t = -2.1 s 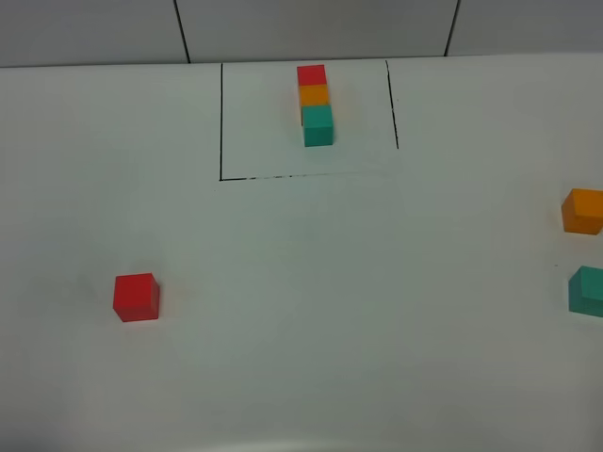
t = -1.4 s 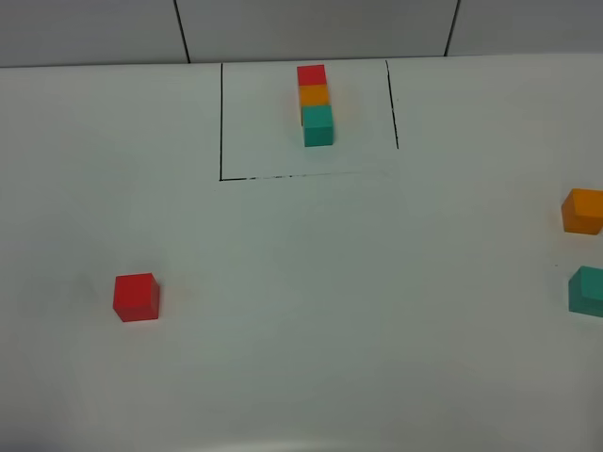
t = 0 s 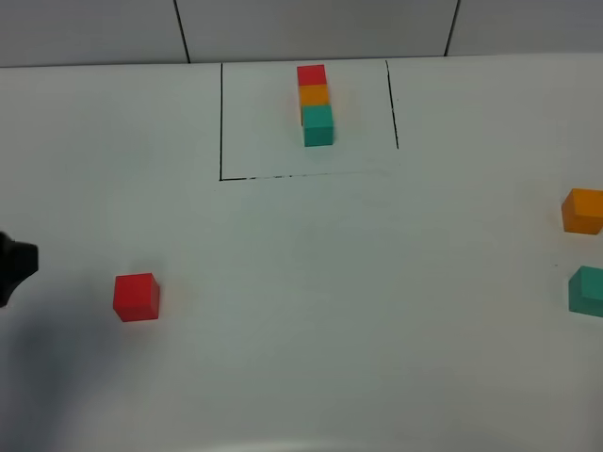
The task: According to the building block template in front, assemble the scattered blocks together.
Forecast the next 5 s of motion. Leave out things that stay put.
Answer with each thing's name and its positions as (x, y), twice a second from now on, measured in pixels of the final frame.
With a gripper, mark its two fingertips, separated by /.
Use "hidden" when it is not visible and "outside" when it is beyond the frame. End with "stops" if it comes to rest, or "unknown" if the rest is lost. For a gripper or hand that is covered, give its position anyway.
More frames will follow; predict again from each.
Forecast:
red cube: (137, 298) (137, 298) (134, 297) (131, 297) (128, 297) (134, 273) (180, 224) (234, 208) (285, 204) (311, 207) (318, 219)
left gripper: (32, 269)/(30, 249) (129, 265)/(127, 234) (148, 274)/(134, 250) (146, 286)/(118, 273) (145, 299)/(102, 297) (149, 277)/(112, 268) (191, 230)/(164, 219) (243, 220)/(223, 203) (293, 222)/(280, 199) (313, 231)/(308, 201) (318, 245)/(315, 213)

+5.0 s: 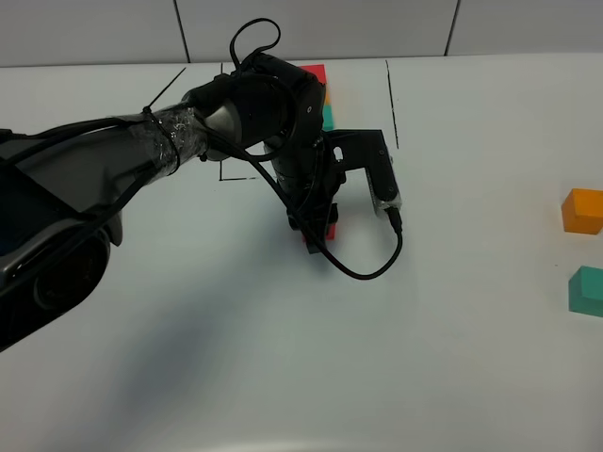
left gripper: (318, 245)/(315, 213) (316, 237)/(312, 206) (314, 229)/(309, 199) (301, 216)/(296, 186) (241, 181)/(239, 151) (181, 145)/(183, 116) (95, 146)/(98, 117) (20, 159)/(22, 132) outside outside outside

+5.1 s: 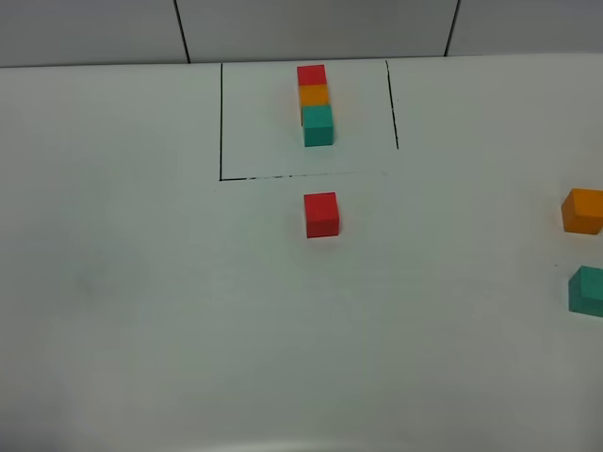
orange cube: (583, 211) (583, 211) (583, 211) (583, 211) (583, 211) (583, 211) (583, 211) (579, 211) (540, 198) (471, 199) (397, 208)
right gripper: outside outside outside outside outside (547, 214)/(594, 205) (544, 210)/(599, 201) (557, 216)/(600, 210) (532, 213)/(555, 198) (472, 215)/(482, 194) (408, 219)/(406, 195)

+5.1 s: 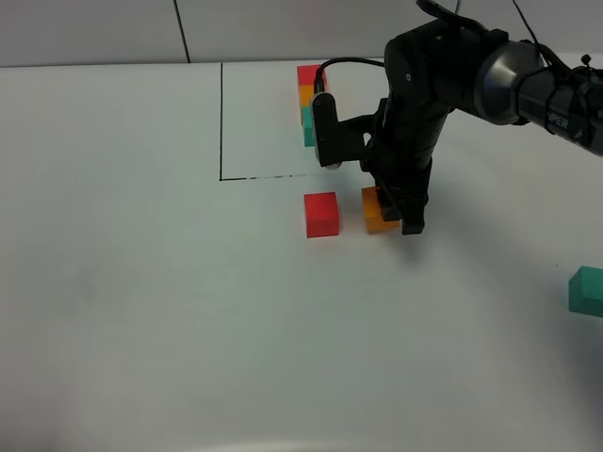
orange cube: (380, 210) (369, 211) (359, 213) (353, 213) stops
teal cube: (589, 291) (589, 291) (589, 291) (589, 291) (589, 291) (589, 291) (589, 291) (589, 291) (589, 291) (589, 287) (522, 241)
right gripper: (393, 220)/(387, 195) (382, 222)/(377, 196) (371, 223)/(367, 198) (364, 224)/(362, 199) (368, 230)/(366, 199) (409, 230)/(413, 197) (508, 243)/(528, 218) (559, 272)/(594, 252) (566, 295)/(601, 280) (573, 301)/(601, 284) (518, 260)/(533, 237)

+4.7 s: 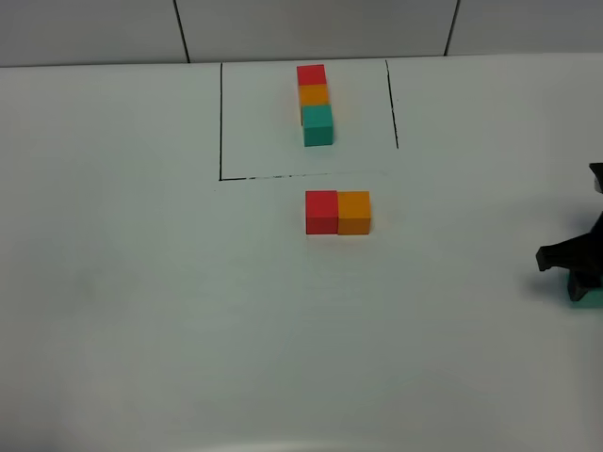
teal cube: (589, 284) (484, 216) (435, 205) (411, 218) (401, 216) (392, 214) (391, 214) stops
right gripper: (576, 299)/(601, 281) (485, 238)/(494, 212) (442, 227)/(442, 198) (418, 235)/(417, 206) (408, 234)/(408, 205) (398, 232)/(398, 202) (398, 232)/(397, 202) (396, 232)/(395, 202) stops

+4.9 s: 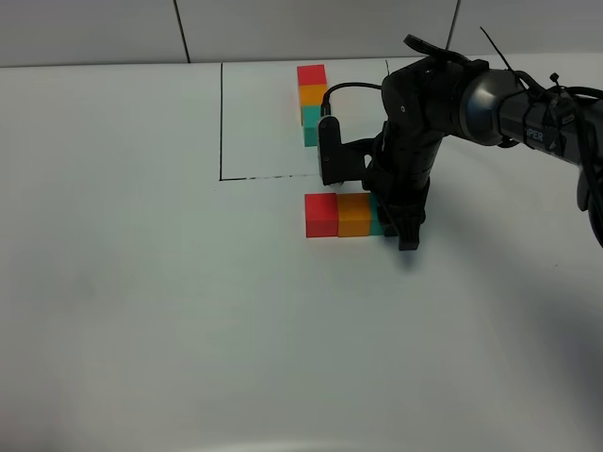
red cube: (321, 216) (321, 216) (321, 216) (321, 216) (321, 216) (321, 216) (321, 216) (321, 216) (324, 205) (342, 195) hidden
teal cube: (386, 214) (386, 214) (386, 214) (386, 214) (386, 214) hidden hidden (386, 214) (388, 216) (375, 234) (356, 247)
right gripper: (394, 233)/(391, 202) (401, 237)/(398, 200) (431, 221)/(437, 191) (452, 239)/(464, 209) (474, 257)/(491, 226) (421, 247)/(428, 212) (378, 238)/(377, 201) (362, 235)/(361, 201) (353, 230)/(361, 199) (345, 222)/(375, 205) (334, 223)/(373, 219)

